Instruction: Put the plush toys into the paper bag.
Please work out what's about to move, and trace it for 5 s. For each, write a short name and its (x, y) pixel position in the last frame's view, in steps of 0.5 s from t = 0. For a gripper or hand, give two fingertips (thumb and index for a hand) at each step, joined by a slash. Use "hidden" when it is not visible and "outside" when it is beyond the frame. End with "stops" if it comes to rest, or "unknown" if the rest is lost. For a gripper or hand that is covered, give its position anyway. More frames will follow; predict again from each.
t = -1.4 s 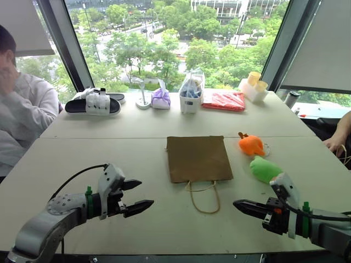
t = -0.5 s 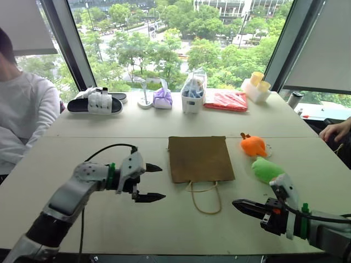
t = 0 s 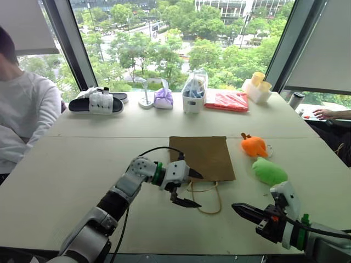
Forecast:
green plush toy: (270, 172) (268, 171) (266, 171) (265, 170) (262, 169) (262, 169) (263, 170) (262, 169) (263, 169) (257, 168) (237, 165)
orange plush toy: (254, 146) (252, 145) (251, 144) stops
left gripper: (203, 178)/(202, 206) (210, 164)/(209, 182) (217, 150)/(217, 158) (225, 139)/(225, 141) (222, 125)/(223, 127) (230, 132)/(230, 134) (224, 132)/(224, 134) (224, 130)/(224, 132) (224, 129)/(224, 131) (223, 127)/(223, 129) (225, 126)/(225, 127)
right gripper: (231, 205)/(233, 204) (210, 190)/(212, 189) (188, 176)/(190, 173) (177, 183)/(177, 168) (178, 185)/(178, 163) (187, 180)/(184, 163) (202, 168)/(202, 160) (243, 158)/(262, 154) (259, 159)/(282, 156) (247, 163)/(263, 159) (228, 165)/(240, 156)
hand on the left: outside outside outside outside (336, 157)/(333, 155) (340, 161)/(337, 161) (341, 162)/(338, 161) stops
hand on the right: (318, 118)/(314, 115) (316, 119)/(309, 116) (313, 120)/(305, 117) (314, 127)/(304, 122) (319, 135)/(309, 131) (318, 138)/(312, 135) stops

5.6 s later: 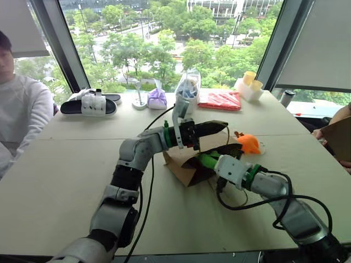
green plush toy: (213, 162) (209, 160) (205, 160) (202, 159) (201, 159) (201, 160) (201, 159) (201, 158) (199, 158) hidden (195, 151)
orange plush toy: (248, 144) (248, 144) (247, 144) (247, 144) (246, 143) (262, 125) (270, 117) (236, 145) (221, 150) (213, 156) (217, 157)
left gripper: (228, 123)/(228, 125) (225, 120)/(225, 121) (220, 115)/(220, 117) (216, 111)/(216, 112) (215, 111)/(215, 113) (216, 111)/(216, 112) (218, 110)/(218, 112) (219, 109)/(219, 111) (218, 109)/(218, 111) (219, 107)/(220, 108) (219, 99)/(220, 101)
right gripper: (204, 166)/(213, 153) (217, 156)/(232, 146) (237, 144)/(258, 138) (256, 131)/(283, 131) (242, 135)/(262, 134) (255, 122)/(270, 120) (263, 117)/(275, 114) (229, 145)/(235, 140) (214, 149)/(220, 145) (206, 156)/(212, 152) (211, 157)/(218, 153)

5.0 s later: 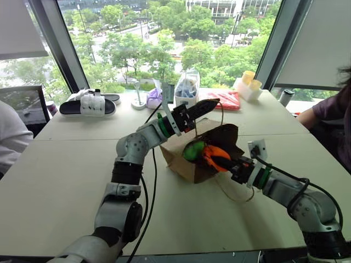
brown paper bag: (201, 150) (188, 152) (184, 157) (185, 154) (186, 154) (186, 154) (207, 138) (209, 144) (209, 145) (194, 140) (196, 141)
green plush toy: (195, 151) hidden hidden hidden (192, 156) (191, 156) (208, 142) hidden hidden hidden hidden
orange plush toy: (217, 157) (204, 147) (205, 152) (202, 156) (203, 156) (202, 156) (216, 130) (211, 138) (211, 138) (193, 131) (197, 133)
left gripper: (219, 99)/(220, 101) (228, 115)/(228, 116) (222, 111)/(223, 112) (214, 98)/(214, 100) (212, 96)/(212, 98) (212, 96)/(212, 98) (198, 77)/(199, 79) (191, 102)/(192, 104) (191, 100)/(192, 101) (164, 125)/(173, 127) (166, 122)/(177, 122)
right gripper: (211, 157)/(218, 153) (197, 146)/(205, 139) (195, 157)/(206, 138) (210, 160)/(223, 153) (240, 186)/(245, 186) (234, 172)/(237, 172) (267, 98)/(269, 97) (235, 109)/(237, 109) (224, 141)/(227, 141) (229, 149)/(231, 149) (223, 147)/(225, 147)
hand on the left: outside outside outside outside (343, 162)/(340, 162) (346, 164)/(343, 164) (342, 163)/(338, 161) (341, 159)/(337, 159) (339, 137)/(337, 142) (336, 108)/(331, 113) (321, 97)/(316, 101)

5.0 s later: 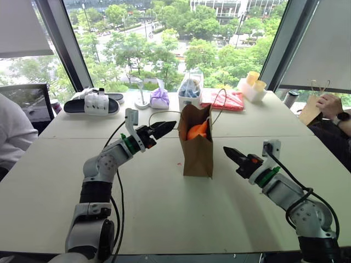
brown paper bag: (196, 141) (195, 141) (196, 141) (198, 141) (200, 138) (211, 137) (221, 133) (207, 136) (195, 145) (188, 157) (191, 159)
orange plush toy: (197, 133) (196, 133) (196, 133) (200, 134) (200, 127) (212, 126) (224, 124) hidden (201, 127) (189, 148) (192, 149)
left gripper: (166, 122)/(177, 122) (166, 122)/(171, 122) (167, 132)/(179, 134) (190, 146)/(204, 157) (200, 149)/(216, 162) (203, 147)/(213, 155) (205, 143)/(209, 146) (196, 117)/(199, 119) (172, 136)/(175, 139) (163, 156)/(171, 169) (172, 165)/(182, 179)
right gripper: (223, 147)/(225, 147) (220, 150)/(222, 150) (218, 152)/(220, 152) (211, 148)/(213, 148) (203, 144)/(205, 144) (205, 145)/(207, 145) (222, 147)/(224, 147) (239, 152)/(241, 152) (225, 157)/(227, 157) (190, 156)/(192, 155) (181, 168)/(184, 167)
hand on the left: (321, 97)/(316, 101) (269, 80)/(265, 81) (232, 80)/(228, 83) (233, 88)/(226, 87) (277, 95)/(272, 93) (293, 110)/(288, 108) (298, 114)/(293, 112) (281, 99)/(277, 98) (284, 101)/(280, 100) (281, 100)/(278, 99) (280, 100)/(276, 99)
hand on the right: outside (302, 114)/(297, 111) (321, 111)/(318, 107) outside (316, 99)/(313, 95) (313, 104)/(310, 100) (310, 107)/(307, 103) outside outside outside outside

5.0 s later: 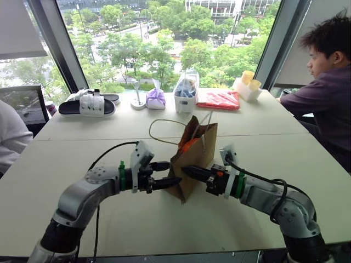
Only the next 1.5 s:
brown paper bag: (191, 159) (198, 157) (206, 154) (214, 152)
orange plush toy: (192, 149) (202, 148) (215, 147) (228, 145)
left gripper: (172, 165)/(182, 179) (178, 159)/(186, 170) (184, 151)/(189, 158) (189, 143)/(192, 146)
right gripper: (181, 168)/(184, 167) (189, 168)/(192, 167) (201, 168)/(204, 167) (213, 167)/(216, 167)
hand on the left: (280, 100)/(276, 99) (289, 104)/(284, 102) (299, 109)/(294, 105) (309, 114)/(303, 109)

